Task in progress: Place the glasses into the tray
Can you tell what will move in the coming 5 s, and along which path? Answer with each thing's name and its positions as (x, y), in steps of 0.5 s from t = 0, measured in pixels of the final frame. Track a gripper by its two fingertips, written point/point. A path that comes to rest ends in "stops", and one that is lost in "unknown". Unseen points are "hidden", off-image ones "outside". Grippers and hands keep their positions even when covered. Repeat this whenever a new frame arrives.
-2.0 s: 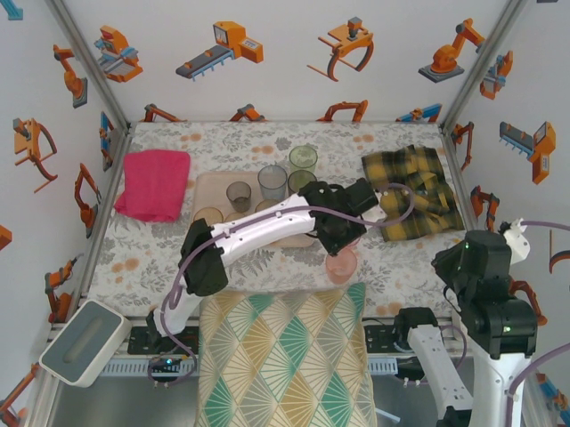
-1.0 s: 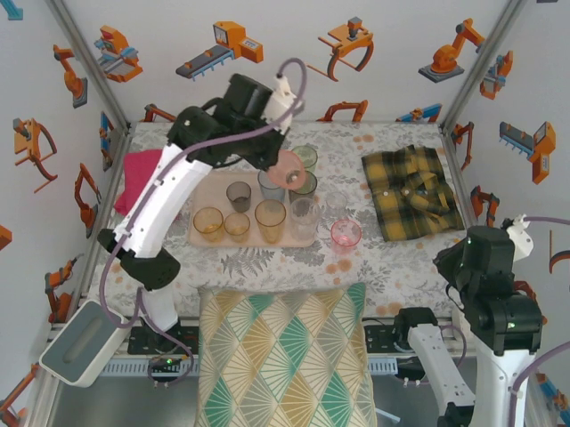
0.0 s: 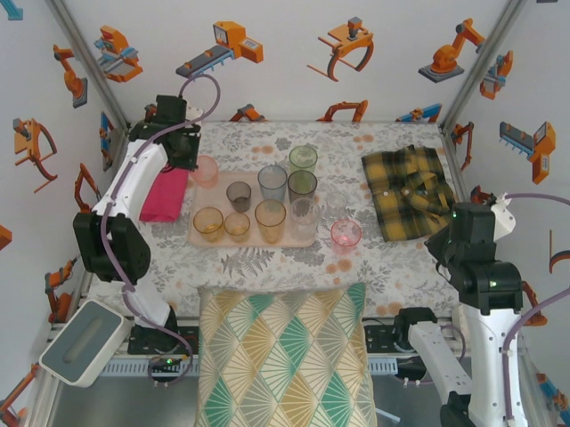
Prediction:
frosted pink glass: (205, 172) (210, 185) (211, 191) stops
robot's left gripper: (192, 153)/(196, 154) (200, 167)/(203, 168) (201, 175)/(205, 176) (198, 176)/(209, 178) (192, 153)/(212, 158) (277, 131)/(297, 150) (339, 185)/(350, 202) (351, 197)/(360, 212) (350, 206)/(359, 220) (350, 210)/(356, 221) (350, 217)/(355, 225)
robot's right gripper: (448, 228)/(455, 235) (445, 228)/(453, 235) (443, 228)/(450, 236) (443, 227)/(450, 234) (442, 226)/(449, 233) (443, 228)/(450, 235) (469, 231)/(476, 240) (465, 235)/(472, 243) (461, 238)/(468, 246) stops

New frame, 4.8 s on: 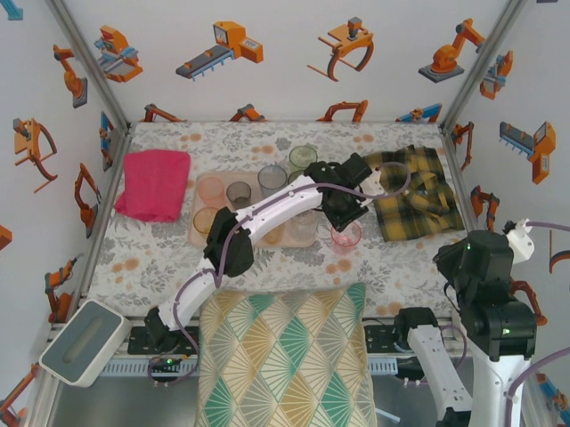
transparent pink glass: (346, 237) (346, 238) (346, 240) (357, 209) (328, 174) (237, 133) (196, 136) (198, 149) (203, 159) (205, 167) (207, 171)
robot's left gripper: (349, 214)/(355, 224) (351, 220)/(355, 226) (352, 223)/(354, 225) (362, 197)/(364, 200) (332, 150)/(335, 153) (225, 104)/(230, 106) (178, 119)/(183, 120) (181, 133)/(185, 133) (189, 145)/(193, 145) (192, 151)/(195, 151) (194, 157)/(199, 157)
robot's right gripper: (460, 240)/(467, 248) (459, 240)/(466, 248) (459, 241)/(465, 248) (459, 241)/(466, 248) (459, 241)/(465, 248) (457, 238)/(464, 246) (456, 235)/(463, 243) (452, 233)/(458, 241) (450, 234)/(457, 241) stops

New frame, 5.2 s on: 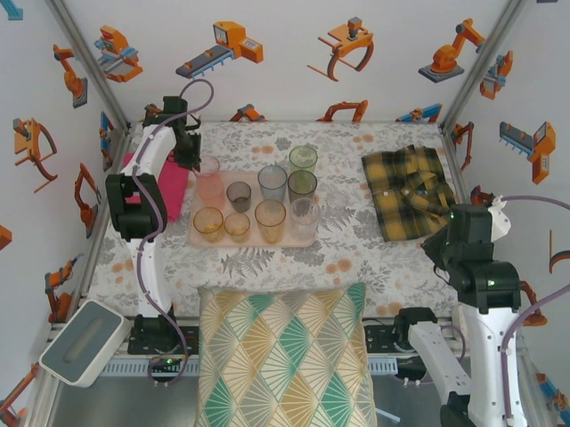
small clear glass: (334, 206) (334, 206) (334, 206) (334, 206) (334, 206) (334, 206) (336, 205) (340, 199) (345, 168) (327, 137) (294, 137)
robot's left gripper: (194, 157)/(201, 157) (189, 157)/(205, 157) (177, 139)/(201, 141) (175, 127)/(205, 131) (176, 142)/(206, 147) (172, 144)/(203, 150) (170, 150)/(201, 156) (166, 147)/(198, 153) (166, 150)/(198, 157) (166, 155)/(197, 161) (166, 156)/(197, 162)
robot's right gripper: (442, 231)/(450, 239) (418, 216)/(428, 225) (383, 187)/(393, 194) (356, 180)/(366, 184) (347, 188)/(357, 191) (345, 193)/(353, 194) (349, 194)/(350, 194) (355, 190)/(355, 190) (367, 148)/(367, 148) (332, 123)/(332, 123) (304, 118)/(304, 118)

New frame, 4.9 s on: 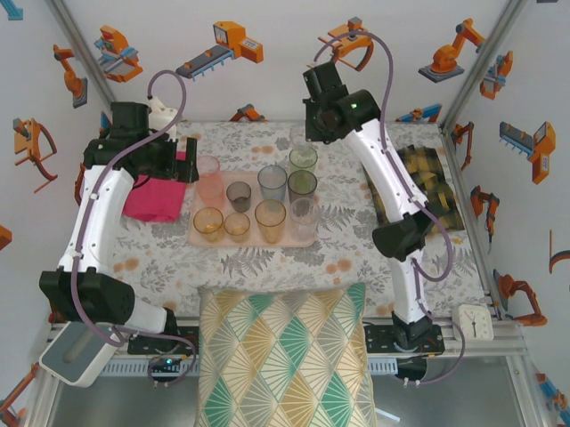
small clear glass: (301, 137) (274, 139) (255, 141) (245, 150) (239, 159) (236, 165) stops
robot's left gripper: (165, 155)/(197, 161) (167, 157)/(198, 162) (170, 139)/(200, 142) (170, 141)/(201, 143) (168, 147)/(198, 148) (167, 151)/(197, 152) stops
robot's right gripper: (315, 123)/(315, 123) (284, 121)/(284, 121) (266, 122)/(266, 122) (258, 134)/(258, 134) (253, 138)/(253, 138) (251, 149)/(251, 149) (250, 153)/(250, 153) (249, 153)/(249, 153) (247, 149)/(247, 149) (245, 153)/(245, 153) (246, 154)/(246, 154)

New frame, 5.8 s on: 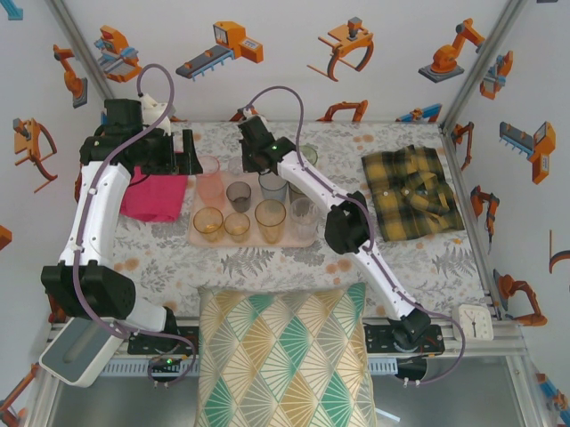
robot's left gripper: (168, 154)/(198, 154) (168, 154)/(198, 154) (169, 154)/(198, 154) (169, 154)/(199, 154) (169, 154)/(199, 154) (169, 154)/(199, 154) (169, 154)/(199, 154) (169, 154)/(199, 154) (169, 154)/(199, 154) (163, 149)/(194, 149) (157, 150)/(189, 150)
robot's right gripper: (248, 156)/(248, 156) (248, 157)/(248, 157) (248, 159)/(249, 159) (247, 159)/(250, 159) (247, 159)/(250, 159) (245, 159)/(250, 158) (244, 159)/(251, 158) (245, 157)/(255, 156) (245, 150)/(256, 149) (251, 135)/(262, 135) (267, 94)/(277, 94)

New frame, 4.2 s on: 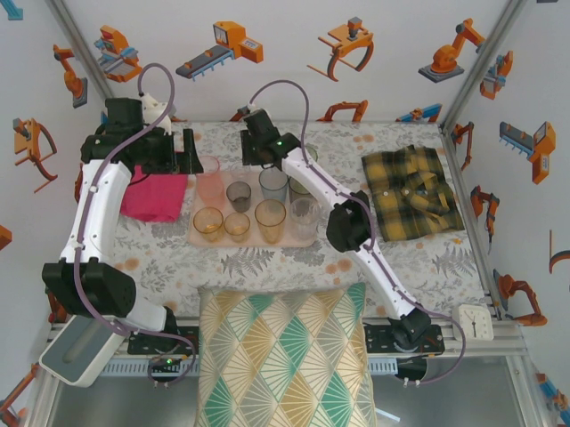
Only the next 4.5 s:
robot's left gripper: (169, 153)/(199, 153) (161, 148)/(192, 148) (154, 150)/(187, 150) (136, 160)/(170, 155) (136, 163)/(169, 158) (139, 166)/(171, 160) stops
robot's right gripper: (245, 148)/(256, 147) (253, 128)/(264, 127) (272, 101)/(281, 101) (255, 160)/(264, 157) (256, 162)/(266, 159) (252, 169)/(263, 167) (250, 169)/(260, 166) (249, 172)/(258, 170) (251, 172)/(257, 170) (253, 171)/(254, 171)

